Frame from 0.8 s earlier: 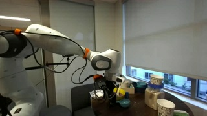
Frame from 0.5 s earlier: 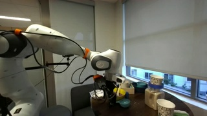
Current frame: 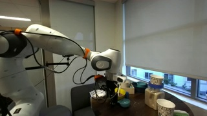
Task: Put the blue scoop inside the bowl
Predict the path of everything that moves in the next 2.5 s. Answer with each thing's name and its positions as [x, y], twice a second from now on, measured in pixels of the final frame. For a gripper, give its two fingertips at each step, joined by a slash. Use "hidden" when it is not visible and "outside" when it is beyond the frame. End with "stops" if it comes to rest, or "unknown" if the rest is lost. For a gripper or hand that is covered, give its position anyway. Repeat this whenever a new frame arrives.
blue scoop: [124, 103] [124, 103] [124, 103] [125, 101] [128, 99] [129, 98]
gripper: [112, 107]/[107, 98] [123, 108]/[119, 99] [127, 109]/[125, 104] [129, 108]/[129, 107] [131, 107]/[131, 107] [129, 93]/[128, 93]

